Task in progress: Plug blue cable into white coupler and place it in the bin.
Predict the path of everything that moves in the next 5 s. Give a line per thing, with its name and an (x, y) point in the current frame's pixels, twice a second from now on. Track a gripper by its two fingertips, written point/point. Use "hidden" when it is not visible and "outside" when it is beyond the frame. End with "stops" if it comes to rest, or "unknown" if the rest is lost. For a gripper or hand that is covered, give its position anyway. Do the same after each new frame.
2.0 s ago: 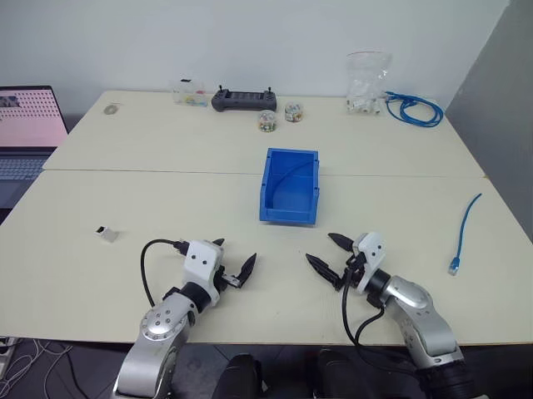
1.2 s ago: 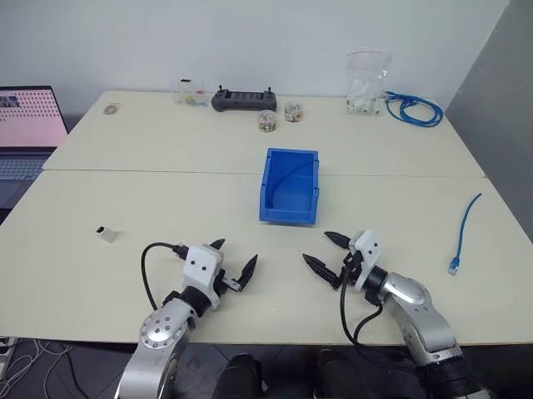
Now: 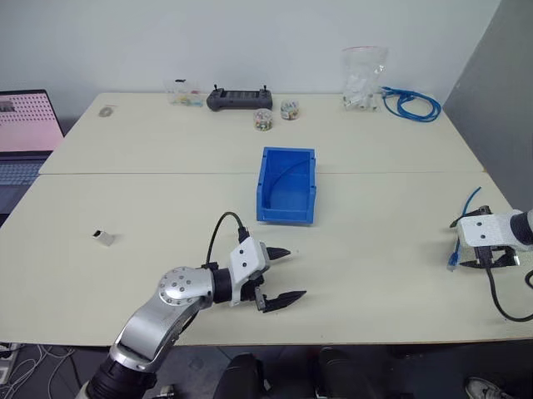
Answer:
short blue ethernet cable: (461, 227) (457, 226) (464, 242) (387, 249) (311, 266) (311, 273) (312, 273) (313, 273) (315, 273) (357, 187) (379, 141)
white coupler: (103, 238) (100, 239) (94, 244) (99, 239) (101, 236) (101, 235) (103, 233) (102, 235) (101, 236) (98, 237) hidden
left gripper: (291, 252)/(306, 291) (297, 254)/(311, 293) (287, 252)/(302, 291) (249, 255)/(263, 291) (215, 263)/(228, 297) (220, 252)/(232, 286) (232, 256)/(241, 286) (240, 269)/(245, 289) (247, 283)/(250, 293) (285, 234)/(287, 240) (297, 208)/(301, 213)
right gripper: (450, 227)/(459, 263) (454, 235)/(465, 263) (431, 251)/(433, 255) (343, 254)/(345, 259) (266, 265)/(267, 273) (259, 249)/(258, 272) (274, 242)/(272, 272) (288, 248)/(286, 280) (302, 253)/(300, 289) (318, 254)/(316, 288) (319, 206)/(320, 228)

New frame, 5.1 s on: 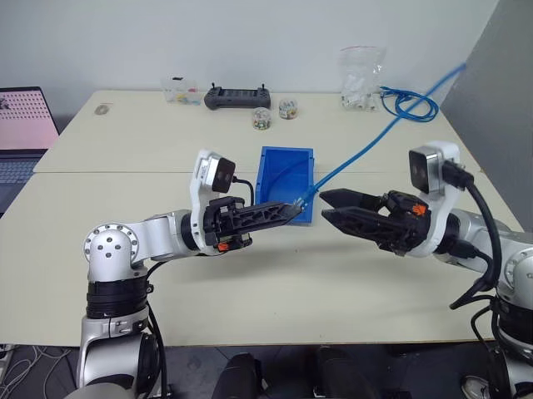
short blue ethernet cable: (382, 136) (379, 133) (378, 136) (383, 131) (380, 138) (379, 142) (369, 149) (368, 148) (367, 148) (367, 151) (367, 169)
white coupler: hidden hidden (99, 237) (99, 237) (99, 237) (103, 234) (107, 230) hidden hidden hidden hidden
left gripper: (298, 205)/(302, 209) (300, 204)/(304, 208) (301, 208)/(305, 212) (300, 211)/(304, 215) (291, 216)/(293, 223) (198, 229)/(219, 233) (110, 235)/(151, 232) (107, 235)/(137, 231) (104, 235)/(122, 229) (119, 239)/(130, 235) (206, 260)/(211, 266)
right gripper: (318, 195)/(321, 213) (307, 187)/(311, 200) (299, 186)/(303, 194) (297, 190)/(299, 194) (297, 193)/(298, 197) (301, 192)/(303, 196) (295, 200)/(295, 204) (294, 200)/(294, 204) (293, 199)/(293, 203) (293, 203)/(293, 207) (295, 224)/(294, 228)

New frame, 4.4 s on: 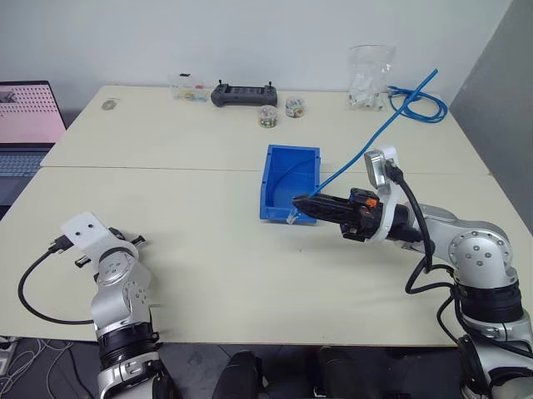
short blue ethernet cable: (366, 147) (367, 165) (367, 184) (331, 199) (321, 206) (320, 208) (314, 212) (317, 199) (337, 168) (357, 137) (348, 107)
white coupler: hidden hidden (272, 280) (277, 279) (277, 279) (277, 280) (276, 281) (276, 271) (280, 243) (284, 216) (283, 187)
left gripper: (102, 235)/(113, 229) (188, 256)/(195, 259) (275, 276)/(277, 290) (279, 273)/(280, 289) (279, 274)/(280, 289) (279, 275)/(279, 290) (278, 275)/(278, 290) (271, 269)/(274, 286) (259, 250)/(267, 274) (246, 231)/(260, 262) (238, 197)/(260, 229)
right gripper: (292, 199)/(292, 203) (295, 219)/(294, 224) (297, 240)/(295, 245) (278, 258)/(277, 265) (272, 259)/(271, 267) (274, 263)/(273, 270) (272, 267)/(272, 275) (274, 257)/(275, 264) (281, 228)/(280, 234) (288, 199)/(286, 204) (303, 159)/(298, 168)

